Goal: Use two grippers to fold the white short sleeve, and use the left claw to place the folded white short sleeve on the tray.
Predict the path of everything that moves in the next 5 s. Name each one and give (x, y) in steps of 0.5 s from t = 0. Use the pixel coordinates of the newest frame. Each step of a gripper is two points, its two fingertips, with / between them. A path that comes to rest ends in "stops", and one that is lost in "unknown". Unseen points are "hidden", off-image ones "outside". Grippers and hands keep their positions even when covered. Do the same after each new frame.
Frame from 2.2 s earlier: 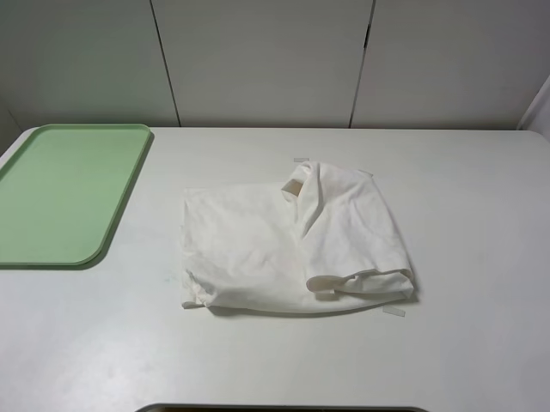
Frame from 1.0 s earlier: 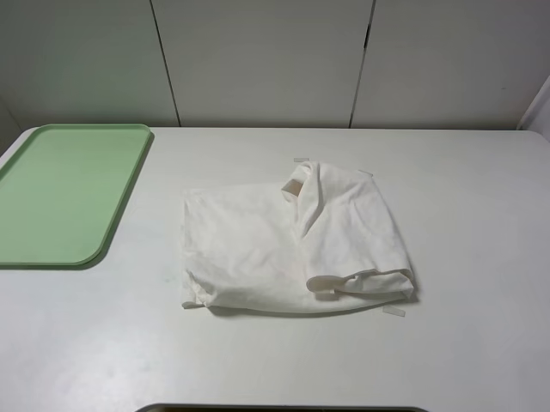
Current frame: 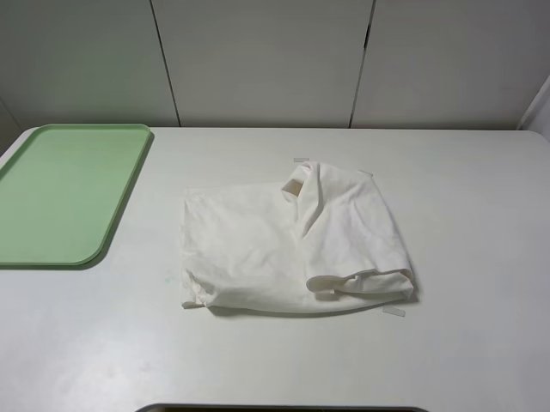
white short-sleeve shirt: (296, 243) (296, 243) (296, 243) (296, 243) (296, 243) (296, 243) (296, 243) (296, 243) (263, 248) (227, 253) (202, 258)
left gripper: outside outside outside outside (144, 202)/(97, 223) (181, 238)/(136, 262) (214, 245)/(172, 265) (224, 247)/(190, 260) (179, 239)/(162, 248) (134, 231)/(129, 237) (124, 225)/(118, 232)

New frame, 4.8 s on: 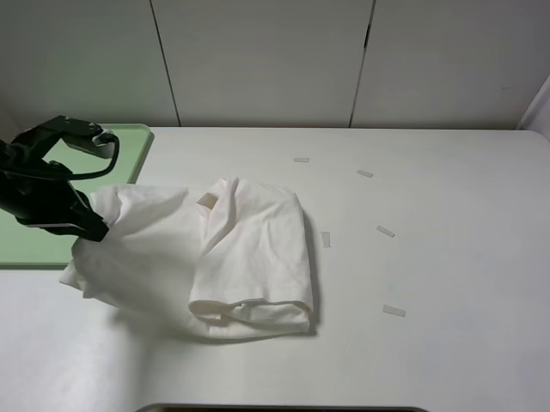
white short-sleeve shirt: (199, 258) (205, 258) (230, 256) (240, 258) (249, 260) stops
left gripper: (106, 231)/(101, 238) (143, 219)/(138, 225) (211, 205)/(206, 211) (258, 227)/(250, 231) (304, 248)/(294, 252) (345, 264)/(311, 261) (317, 241)/(282, 241) (270, 211)/(236, 212) (300, 190)/(267, 191) (329, 170)/(298, 170) (306, 178)/(269, 185)

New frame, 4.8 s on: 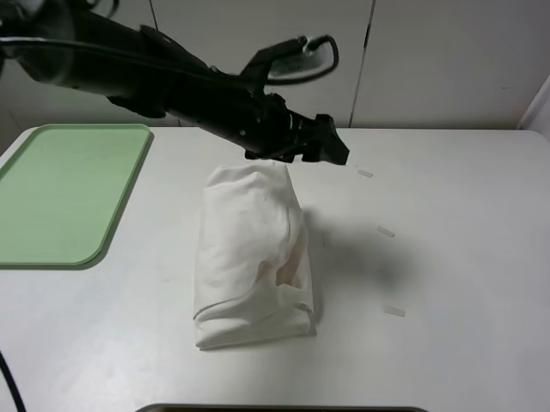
white short-sleeve shirt: (252, 257) (252, 257) (252, 257) (252, 257) (253, 257) (247, 253) (188, 236) (113, 189) (71, 184) (42, 187) (33, 192)
left gripper: (347, 157)/(316, 158) (244, 209)/(199, 224) (218, 241)/(173, 259) (220, 250)/(174, 271) (242, 251)/(202, 269) (226, 252)/(211, 260) (173, 231)/(167, 235) (102, 176)/(96, 180) (53, 174)/(46, 178) (33, 176)/(20, 177) (43, 170)/(20, 168)

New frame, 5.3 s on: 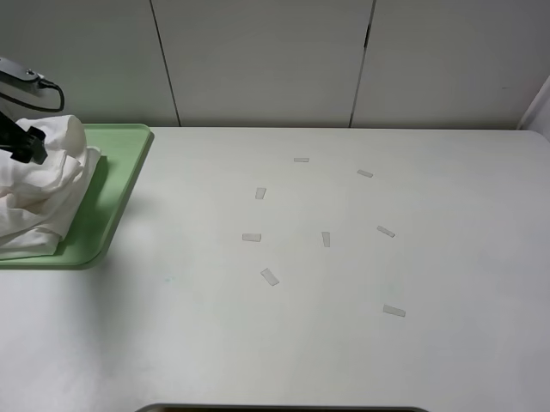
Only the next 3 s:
left gripper: (43, 160)/(19, 159) (32, 93)/(14, 98) (9, 49)/(0, 60) outside outside outside outside

